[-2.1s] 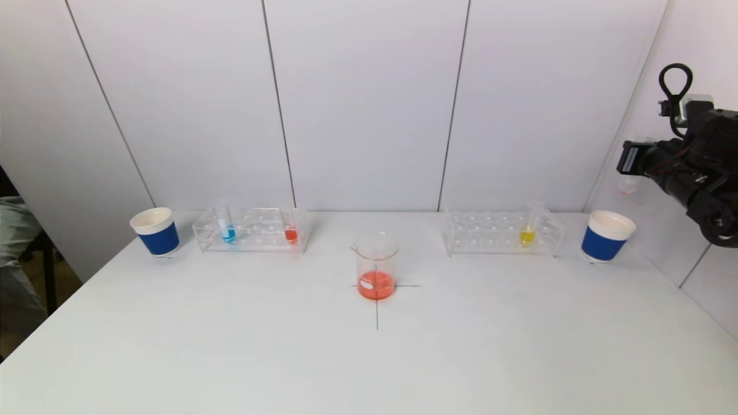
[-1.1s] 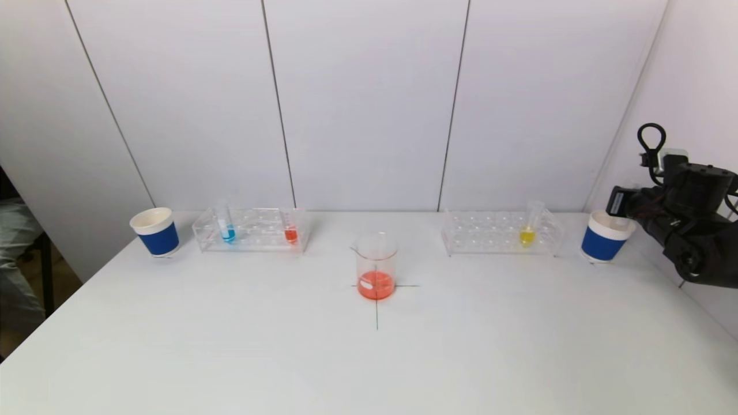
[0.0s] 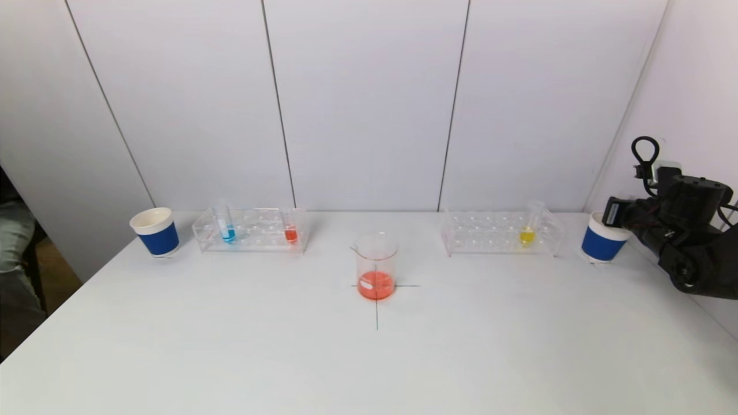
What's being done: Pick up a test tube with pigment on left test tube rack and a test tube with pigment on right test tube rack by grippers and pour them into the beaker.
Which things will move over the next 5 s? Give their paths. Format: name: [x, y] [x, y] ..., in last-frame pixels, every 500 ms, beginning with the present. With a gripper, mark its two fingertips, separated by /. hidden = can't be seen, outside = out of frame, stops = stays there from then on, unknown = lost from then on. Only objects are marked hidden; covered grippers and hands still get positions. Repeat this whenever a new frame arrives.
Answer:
robot's right gripper: [618, 197]/[632, 199] [614, 196]/[637, 199] [599, 194]/[653, 201] [601, 185]/[657, 193] [612, 158]/[672, 166] [638, 119]/[704, 128] [653, 171]/[728, 181] [723, 248]/outside outside outside outside

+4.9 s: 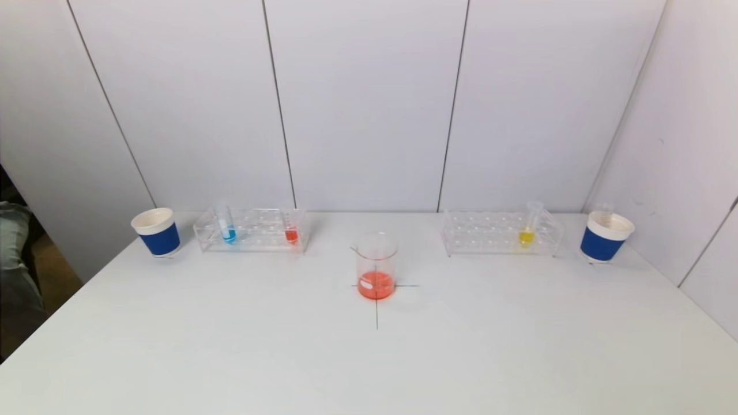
robot's left gripper: outside outside outside outside outside outside outside outside/[82, 105] [73, 130]/[140, 137] [108, 158]/[164, 165] [136, 179]/[186, 186]

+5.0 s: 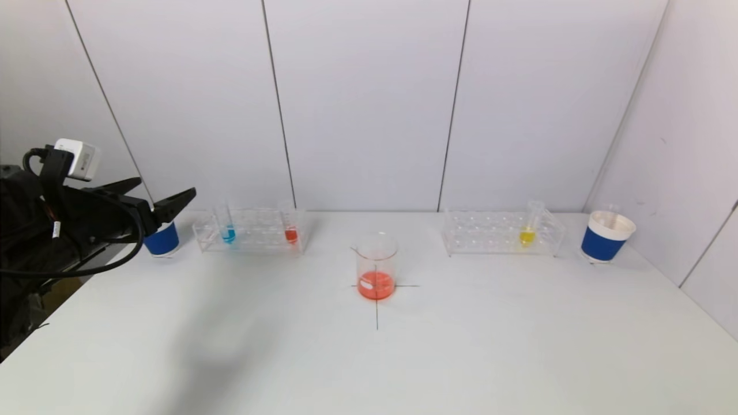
robot's left gripper: [136, 179]/[186, 186] [154, 197]/[200, 205] [168, 209]/[211, 217] [186, 212]/[226, 220] [193, 213]/[232, 221] [194, 210]/[233, 217] [195, 206]/[234, 213] [196, 205]/[234, 211] stops

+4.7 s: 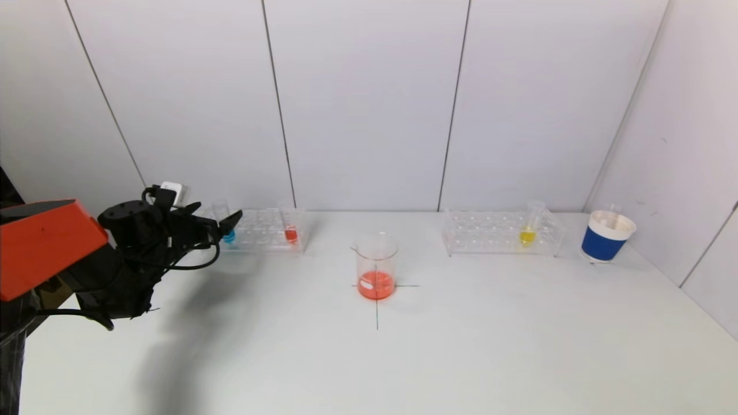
robot's left gripper: [197, 201]/[236, 207] [197, 201]/[235, 207] [196, 201]/[234, 207] [198, 201]/[236, 207] [198, 200]/[236, 207] [198, 201]/[237, 207] [207, 202]/[230, 206] [215, 204]/[223, 205] [215, 204]/[223, 205] [214, 203]/[223, 204] [210, 193]/[219, 194]

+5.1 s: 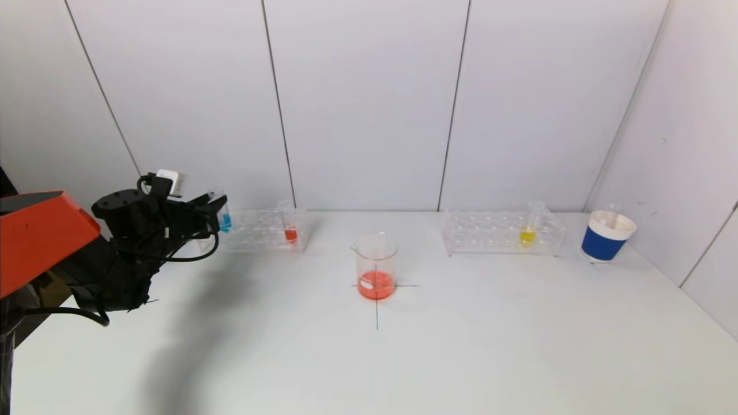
test tube with blue liquid: [220, 210] [215, 196] [206, 176] [209, 157] [244, 143] [286, 145] [308, 152] [325, 161] [342, 170] [349, 177] [353, 183]
robot's left gripper: [210, 191]/[218, 193] [203, 176]/[212, 178] [193, 155]/[202, 157] [192, 133]/[203, 135] [233, 116]/[243, 120] [279, 116]/[290, 122] [322, 132]/[331, 140] [343, 142]/[351, 153] [355, 149]/[362, 162] [363, 158]/[368, 171] [367, 163]/[372, 176]

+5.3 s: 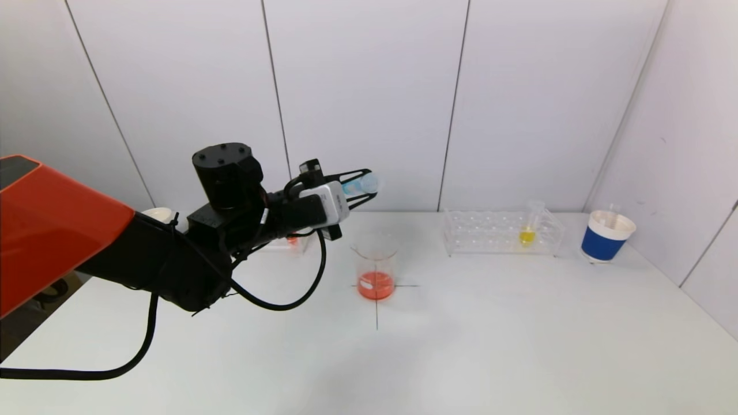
test tube with blue liquid: [355, 187] [358, 194] [360, 201] [358, 208] [355, 213] [353, 216] stops
robot's left gripper: [368, 169]/[373, 183] [370, 177]/[374, 191] [371, 185]/[375, 198] [370, 194]/[372, 207] [367, 202]/[369, 215] [365, 209]/[366, 221] [364, 209]/[365, 220] [363, 209]/[363, 221] stops

